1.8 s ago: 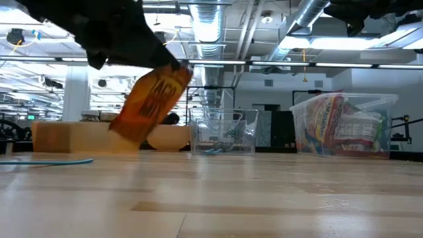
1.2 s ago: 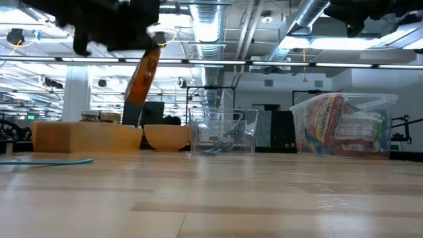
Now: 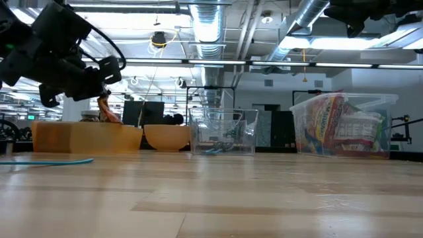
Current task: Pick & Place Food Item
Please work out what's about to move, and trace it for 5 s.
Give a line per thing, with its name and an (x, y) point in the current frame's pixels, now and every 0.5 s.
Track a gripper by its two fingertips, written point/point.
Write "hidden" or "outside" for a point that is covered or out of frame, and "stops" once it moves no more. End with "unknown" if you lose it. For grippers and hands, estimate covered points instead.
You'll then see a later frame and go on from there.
orange snack bag: (111, 118) (110, 122) (108, 122) (103, 123) (98, 124) (100, 127) (100, 128) (99, 126) (99, 126) hidden hidden
robot's left gripper: (107, 92)/(107, 92) (105, 100)/(105, 100) (104, 101)/(104, 101) (103, 99)/(103, 99) (107, 102)/(107, 102) (108, 106)/(108, 106) (107, 109)/(109, 109) (98, 101)/(110, 99) (112, 88)/(122, 87) (128, 110)/(128, 110) (117, 128)/(117, 128)

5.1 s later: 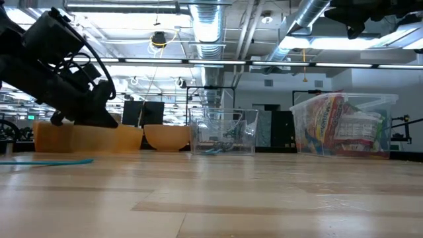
robot's left gripper: (117, 126)/(117, 126) (117, 131)/(117, 131) (125, 119)/(125, 119) (124, 78)/(124, 78) (98, 45)/(92, 38) (121, 78)/(94, 78) (15, 103)/outside (9, 106)/(16, 106) outside outside (95, 122)/(95, 121)

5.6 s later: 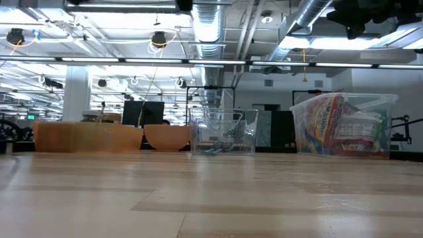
robot's right gripper: (333, 9)/(327, 18) outside outside outside outside outside outside outside outside outside outside

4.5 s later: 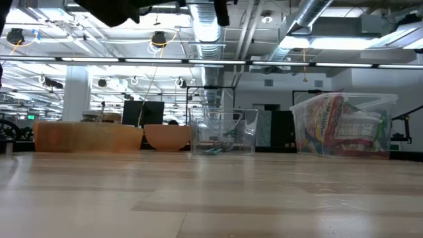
teal-handled utensil: hidden hidden (242, 44) (227, 71) (224, 94) (225, 110) (225, 119) (225, 126) (222, 129) (221, 133) (219, 142)
robot's right gripper: outside outside (241, 22)/(241, 22) (234, 64)/(234, 65) (225, 89)/(226, 90) (239, 95)/(239, 96) (236, 107)/(236, 107) (233, 113)/(233, 113) (231, 115)/(231, 115) (229, 112)/(230, 114) (224, 106)/(229, 113)

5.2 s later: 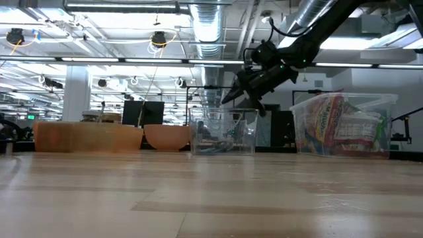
teal-handled metal spoon: hidden hidden hidden hidden hidden hidden hidden hidden (233, 168) (243, 164) (251, 161)
robot's right gripper: (222, 103)/(228, 111) (220, 67)/(223, 80) (254, 21)/(251, 39) (323, 49)/(322, 63) (398, 55)/(383, 71) outside outside outside/(415, 194) (281, 168)/(260, 143) (264, 165)/(251, 144) (272, 140)/(264, 119)

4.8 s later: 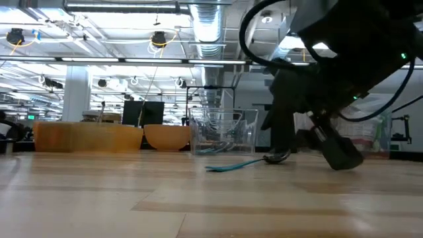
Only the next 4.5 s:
teal-handled metal spoon: (251, 161) (251, 161) (251, 161) (251, 161) (251, 161) (251, 161) (249, 161) (252, 160) (276, 162) (319, 117)
robot's right gripper: (275, 153)/(264, 131) (266, 89)/(270, 80) (262, 87)/(280, 103) (250, 123)/(271, 141) (252, 132)/(274, 150) (253, 150)/(269, 162) (253, 162)/(264, 170) (260, 168)/(264, 171) (278, 169)/(279, 169) (302, 121)/(302, 121)

